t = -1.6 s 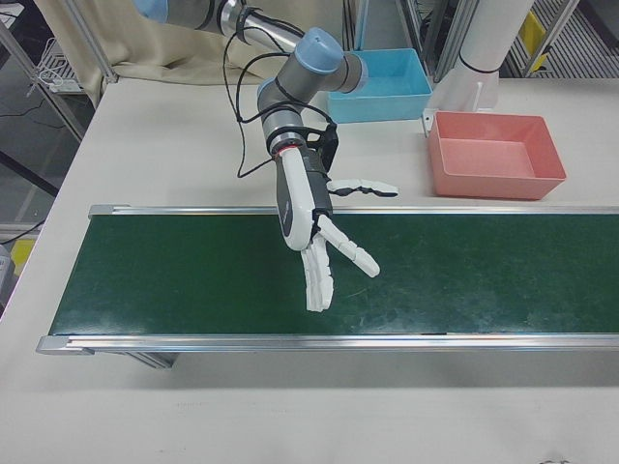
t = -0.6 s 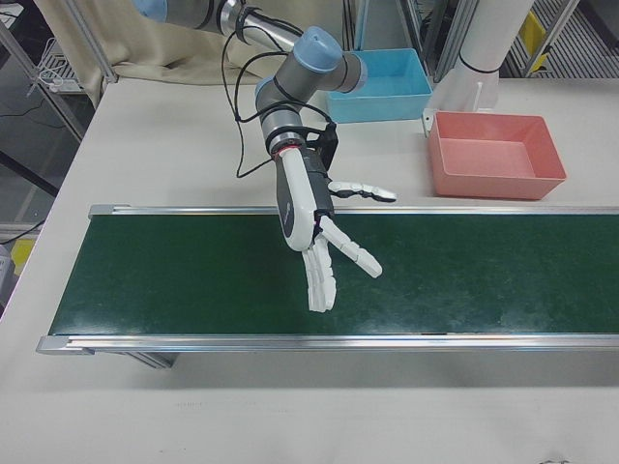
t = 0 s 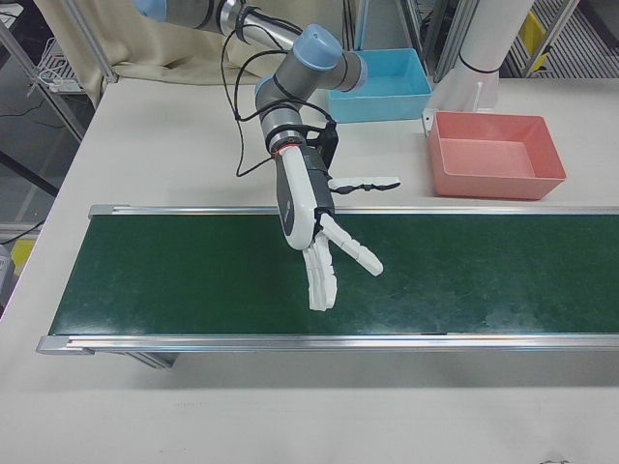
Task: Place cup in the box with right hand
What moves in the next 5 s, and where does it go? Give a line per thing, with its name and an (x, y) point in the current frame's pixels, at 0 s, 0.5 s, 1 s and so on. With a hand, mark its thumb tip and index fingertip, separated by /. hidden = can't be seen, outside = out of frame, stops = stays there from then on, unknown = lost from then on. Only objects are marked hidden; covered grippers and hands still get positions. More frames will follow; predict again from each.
five-fingered robot hand: (399, 182)/(379, 272) (398, 190)/(381, 272) (397, 197)/(383, 273) (398, 189)/(382, 272) (400, 183)/(383, 270) (402, 181)/(387, 267) (405, 173)/(390, 260) (407, 158)/(392, 245) (410, 143)/(393, 230) (410, 134)/(391, 221) (405, 134)/(383, 221)

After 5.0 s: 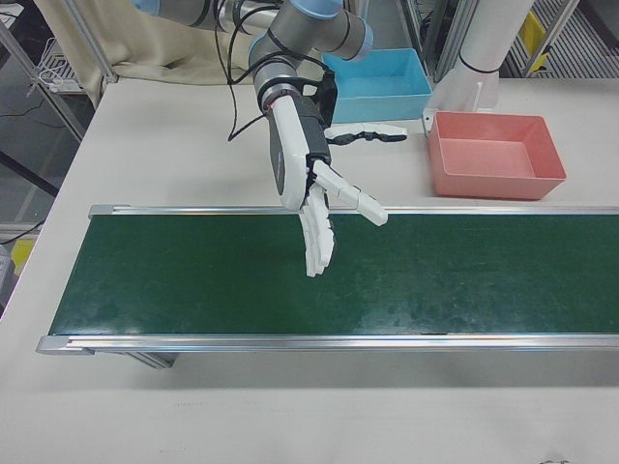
five-fingered robot hand: (405, 134)/(383, 221) (402, 121)/(377, 205) (399, 108)/(372, 189) (397, 97)/(367, 177) (397, 96)/(367, 176) (396, 94)/(366, 175) (394, 92)/(364, 171) stops

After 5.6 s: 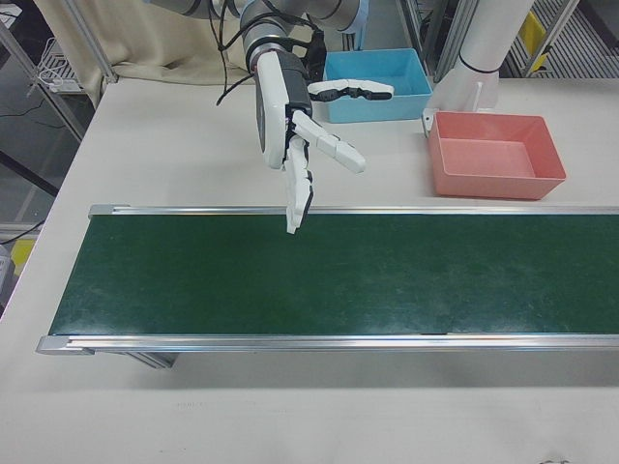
five-fingered robot hand: (392, 93)/(362, 169) (392, 93)/(361, 169) (392, 93)/(361, 169) (392, 93)/(361, 169) (391, 92)/(360, 170) (389, 92)/(359, 171) (389, 91)/(358, 171) (390, 89)/(360, 169) (391, 88)/(362, 169) (392, 88)/(363, 170) (408, 116)/(386, 203)

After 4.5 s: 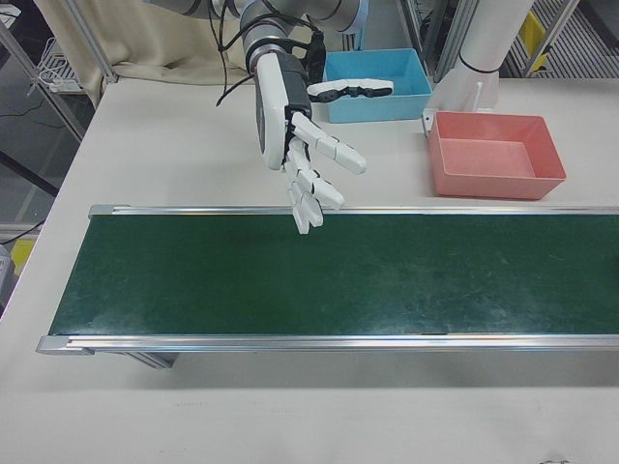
blue plastic cup: hidden hidden hidden (613, 257) (607, 254) (600, 252) (591, 251) (581, 251) (571, 250) (560, 250) (549, 250)
five-fingered robot hand: (392, 88)/(363, 170) (409, 117)/(388, 205) (427, 147)/(413, 239) (445, 161)/(438, 258) (464, 162)/(462, 262) (479, 179)/(479, 274) (491, 188)/(492, 280) (496, 188)/(500, 277) (502, 188)/(508, 275) (507, 189)/(516, 271) (513, 191)/(524, 267)

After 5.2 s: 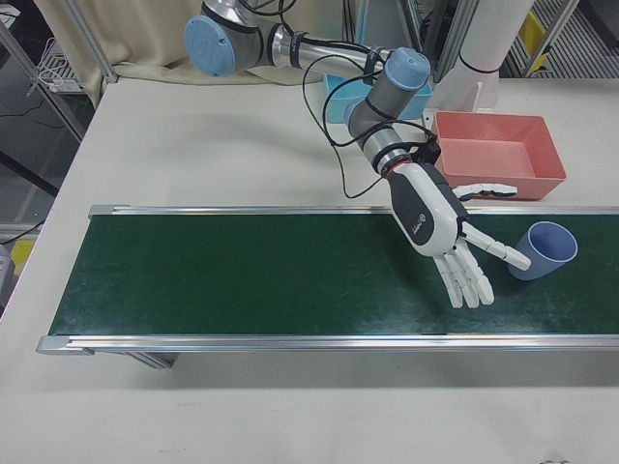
blue plastic cup: (544, 250) (532, 250) (520, 250) (509, 250) (502, 249) (495, 249) (505, 228) (537, 179) (569, 131) (544, 117) (525, 113)
five-fingered robot hand: (516, 191)/(528, 266) (512, 191)/(525, 270) (513, 197)/(526, 277) (517, 209)/(531, 283) (517, 217)/(531, 280) (517, 225)/(532, 276) (526, 209)/(546, 252) (548, 158)/(580, 199) (571, 108)/(614, 146) (550, 95)/(594, 129) (534, 92)/(576, 126)

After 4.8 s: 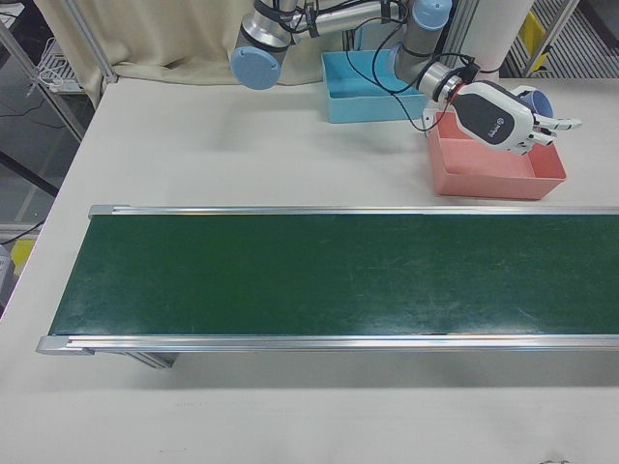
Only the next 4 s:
blue plastic cup: (527, 112) (522, 114) (516, 116) (509, 128) (501, 145) (492, 162) stops
five-fingered robot hand: (536, 91)/(579, 123) (531, 94)/(573, 129) (527, 97)/(567, 135) (531, 94)/(576, 127) (539, 89)/(592, 111) (547, 84)/(608, 95) (463, 133)/(509, 155) (368, 189)/(396, 224) (283, 239)/(295, 286)

